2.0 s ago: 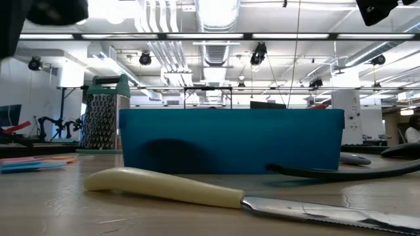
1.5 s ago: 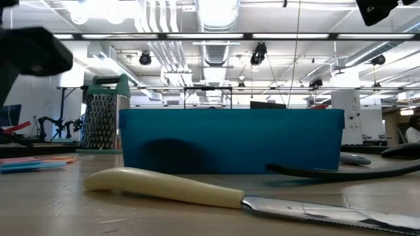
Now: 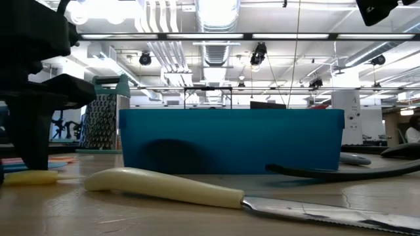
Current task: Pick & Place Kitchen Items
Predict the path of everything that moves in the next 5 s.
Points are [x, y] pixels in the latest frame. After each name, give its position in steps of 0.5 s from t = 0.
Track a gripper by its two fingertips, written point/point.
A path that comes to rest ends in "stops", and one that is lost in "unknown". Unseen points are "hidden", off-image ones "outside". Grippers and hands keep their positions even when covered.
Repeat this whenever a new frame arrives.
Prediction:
yellow-handled knife: [26, 178] [30, 178] [41, 178] [35, 178] [30, 178] [45, 176] [39, 170] [102, 84] [167, 17] [241, 28] [231, 46]
robot's left gripper: [26, 197]/outside [13, 201]/outside [21, 155]/[8, 157] [63, 113]/outside [80, 144]/[15, 148] [64, 182]/outside [26, 215]/outside [55, 75]/[20, 66] outside [243, 26]/[242, 26] [234, 46]/[235, 45]

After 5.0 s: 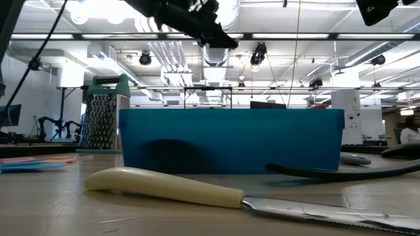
yellow-handled knife: [231, 46] [230, 87] [232, 103] hidden hidden hidden hidden hidden hidden hidden hidden
robot's left gripper: [234, 46]/[235, 45] [230, 83]/[232, 82] [232, 100]/[234, 100] [232, 120]/[234, 120] [227, 135]/[229, 135] [227, 137]/[229, 137] [227, 135]/[231, 135] [228, 96]/[232, 93] [199, 43]/[201, 37] [142, 15]/[142, 5] [129, 19]/[127, 9]
robot's right gripper: [359, 0]/[358, 1] [359, 0]/[358, 1] [359, 1]/[358, 1] [359, 1]/[358, 1] [359, 0]/[358, 1] [359, 0]/[358, 1] [359, 0]/[358, 1] [359, 1]/[358, 1] [359, 0]/[358, 1] outside/[358, 0] outside

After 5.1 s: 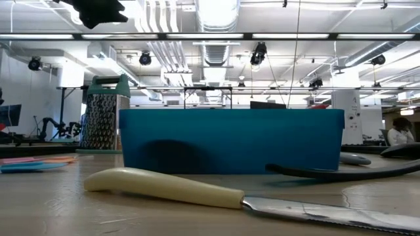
robot's left gripper: [129, 21]/[127, 11] [128, 31]/[126, 23] [130, 34]/[128, 26] [132, 38]/[130, 30] [133, 45]/[131, 37] [133, 49]/[131, 42] stops
robot's right gripper: outside [323, 4]/[323, 5] [363, 51]/[363, 51] [419, 85]/[419, 85] outside outside outside outside outside outside outside

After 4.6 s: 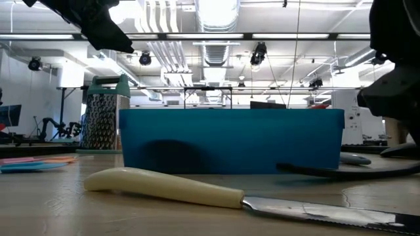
black slotted spoon: [377, 174] [365, 165] [348, 106] [349, 49] [353, 7] hidden [258, 7] [259, 9] [260, 12] stops
robot's left gripper: [133, 50]/[132, 43] [133, 50]/[132, 43] [133, 50]/[132, 43] [133, 50]/[132, 43] [134, 53]/[133, 46] [151, 54]/[151, 47] [187, 12]/[184, 4] outside outside outside outside
robot's right gripper: outside outside outside [389, 42]/[378, 46] outside outside outside outside outside outside outside

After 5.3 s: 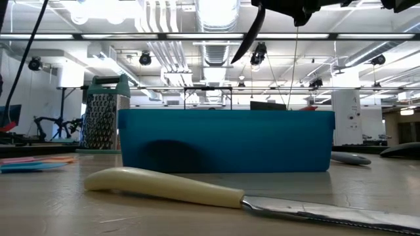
black slotted spoon: [259, 16] [246, 14] [220, 40] [208, 55] [207, 73] [213, 91] [220, 111] [229, 131] [226, 144] stops
robot's left gripper: outside outside [237, 14]/[240, 12] [233, 24]/[236, 21] [229, 52]/[233, 49] [234, 84]/[238, 82] [236, 94]/[240, 91] [237, 90]/[246, 84] [228, 73]/[236, 73] [229, 103]/[236, 104] [251, 107]/[256, 104]
robot's right gripper: outside/[253, 1] [253, 4]/[254, 13] [284, 35]/[287, 40] [308, 33]/[309, 37] [308, 46]/[308, 47] stops

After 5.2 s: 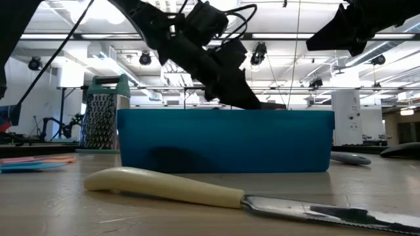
thin metal knife: hidden hidden hidden hidden hidden hidden hidden hidden [415, 3] [304, 12] [253, 20]
robot's left gripper: [251, 102]/[256, 99] [220, 46]/[225, 41] outside outside outside outside outside outside outside outside outside
robot's right gripper: [307, 45]/[308, 48] [302, 29]/[301, 34] outside [356, 28]/[353, 30] outside outside outside outside outside outside outside

